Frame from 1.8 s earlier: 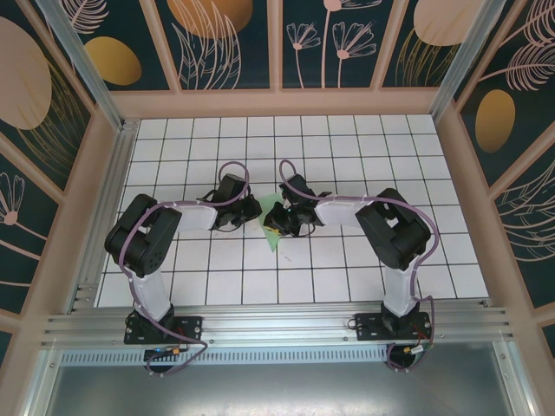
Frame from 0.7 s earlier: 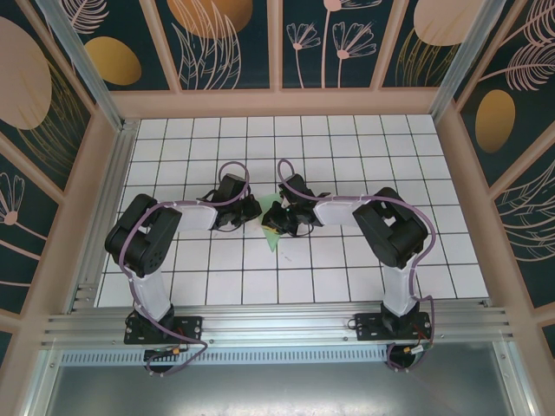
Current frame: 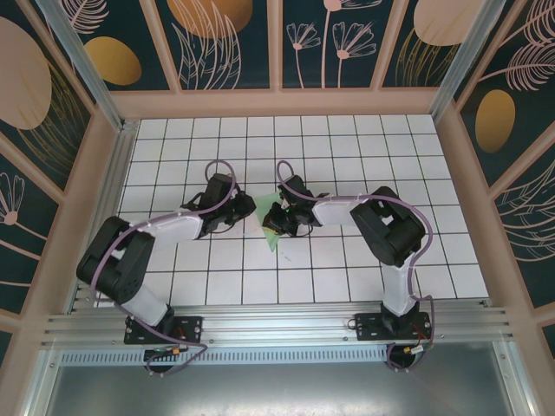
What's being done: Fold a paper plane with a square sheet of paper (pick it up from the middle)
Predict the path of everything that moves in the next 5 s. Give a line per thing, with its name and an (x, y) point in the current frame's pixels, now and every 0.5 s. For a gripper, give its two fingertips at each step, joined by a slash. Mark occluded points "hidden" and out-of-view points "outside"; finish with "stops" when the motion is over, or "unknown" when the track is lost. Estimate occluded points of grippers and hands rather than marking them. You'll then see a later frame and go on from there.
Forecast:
robot's left gripper: (250, 206)/(253, 205) (259, 245)/(260, 244) (271, 244)/(272, 244) (272, 246)/(273, 245) (273, 247)/(273, 246) (270, 254)/(270, 254) (271, 241)/(271, 240) (273, 245)/(273, 245) stops
robot's right gripper: (265, 227)/(267, 228) (265, 227)/(267, 228) (265, 227)/(266, 227) (265, 227)/(266, 227) (265, 227)/(266, 227) (265, 227)/(266, 227) (265, 227)/(266, 227) (265, 226)/(266, 227) (264, 213)/(271, 218) (275, 219)/(277, 219) (275, 235)/(276, 236)

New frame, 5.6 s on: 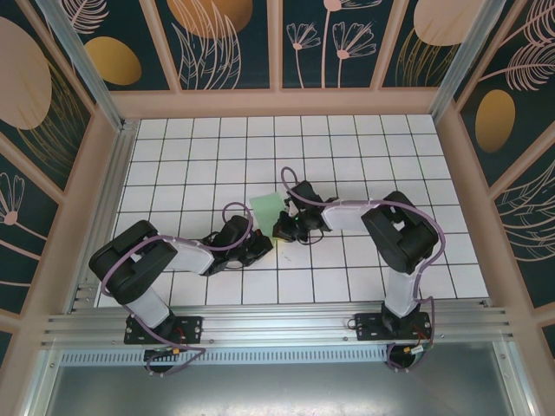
green folded paper: (270, 217) (278, 194) (268, 209) (266, 219) stops
robot's right gripper: (275, 236)/(276, 236) (283, 214)/(283, 214) (275, 225)/(275, 225) (272, 240)/(272, 240) (271, 240)/(272, 240) (271, 240)/(271, 240) (272, 228)/(273, 229) (272, 226)/(274, 227) (272, 235)/(274, 235) (276, 226)/(277, 226) (278, 214)/(279, 214)

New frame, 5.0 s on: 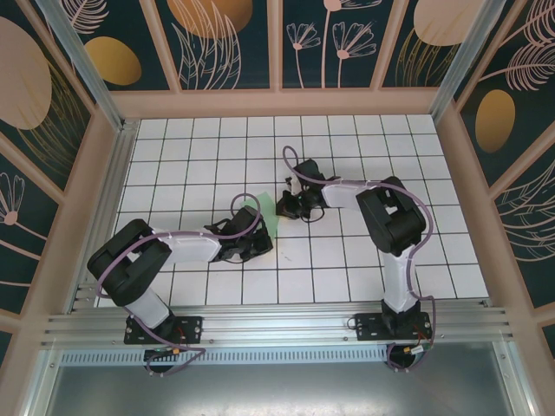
green folded paper: (263, 218) (262, 218) (262, 218) (262, 218) (267, 219) (268, 219) (268, 219) (264, 220) (272, 219) (287, 226) (290, 228)
robot's left gripper: (268, 247)/(269, 247) (268, 247)/(269, 247) (268, 247)/(268, 247) (268, 247)/(268, 247) (258, 248)/(265, 246) (222, 230)/(241, 219) (217, 235)/(237, 222) (218, 236)/(239, 223) (225, 234)/(246, 222) (271, 242)/(280, 241) (278, 244)/(287, 246)
robot's right gripper: (278, 214)/(278, 215) (284, 200)/(285, 200) (273, 230)/(274, 230) (276, 217)/(277, 218) (285, 193)/(294, 196) (282, 213)/(293, 217) (277, 222)/(285, 225) (272, 222)/(278, 224) (280, 225)/(281, 225) (296, 232)/(297, 232) (298, 233)/(298, 234)

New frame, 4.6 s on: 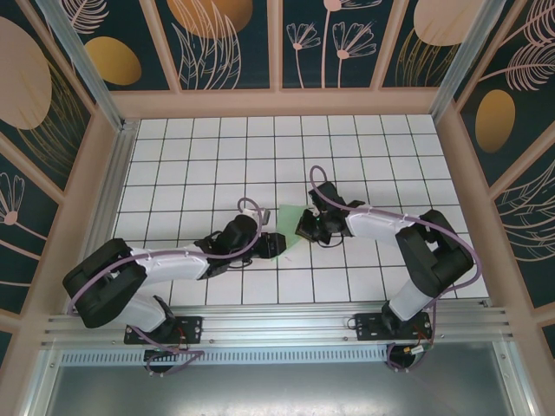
green folded paper: (290, 228) (290, 229) (290, 229) (289, 230) (289, 231) (289, 232) (291, 235) (294, 239) stops
robot's left gripper: (276, 241)/(286, 241) (279, 245)/(288, 247) (279, 243)/(288, 246) (278, 247)/(287, 251) (279, 248)/(283, 250) (278, 251)/(279, 252) (282, 253)/(282, 253) (285, 255)/(286, 255) (286, 253)/(286, 253) (284, 250)/(289, 255) (285, 250)/(285, 251)
robot's right gripper: (298, 234)/(299, 234) (297, 234)/(298, 234) (296, 235)/(296, 235) (295, 234)/(295, 235) (292, 232)/(297, 237) (290, 228)/(300, 237) (292, 224)/(304, 233) (291, 227)/(302, 238) (295, 232)/(301, 239) (299, 237)/(299, 238) (296, 230)/(303, 241)

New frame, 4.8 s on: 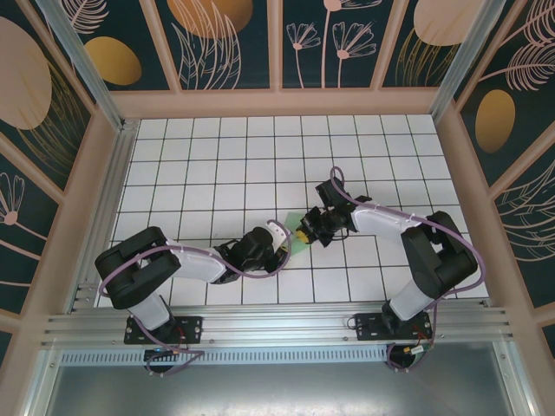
robot's left gripper: (284, 249)/(288, 253) (286, 252)/(286, 252) (285, 247)/(286, 247) (286, 249)/(286, 249) (284, 248)/(284, 248) (282, 249)/(283, 248) (282, 247)/(282, 247) (275, 239)/(281, 237) (268, 243)/(276, 241) (269, 242)/(274, 241) (278, 242)/(279, 242)
robot's right gripper: (298, 236)/(300, 237) (298, 217)/(311, 232) (304, 226)/(314, 233) (299, 235)/(308, 239) (293, 234)/(300, 236) (290, 232)/(302, 236) (287, 231)/(301, 234) stops

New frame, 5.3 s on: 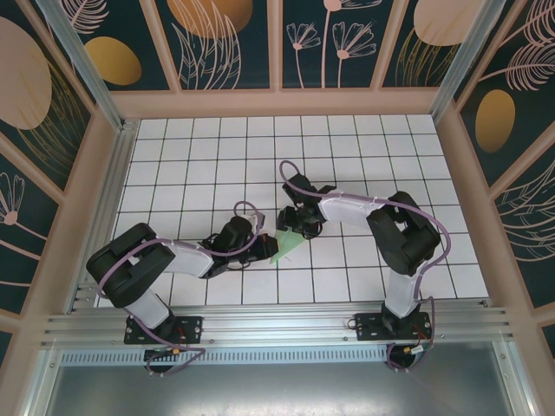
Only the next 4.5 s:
robot's left gripper: (278, 246)/(279, 246) (278, 247)/(278, 246) (277, 248)/(278, 248) (277, 248)/(278, 248) (277, 248)/(277, 248) (277, 248)/(277, 248) (276, 248)/(277, 248) (269, 233)/(271, 232) (277, 241)/(278, 240) (281, 245)/(282, 245)

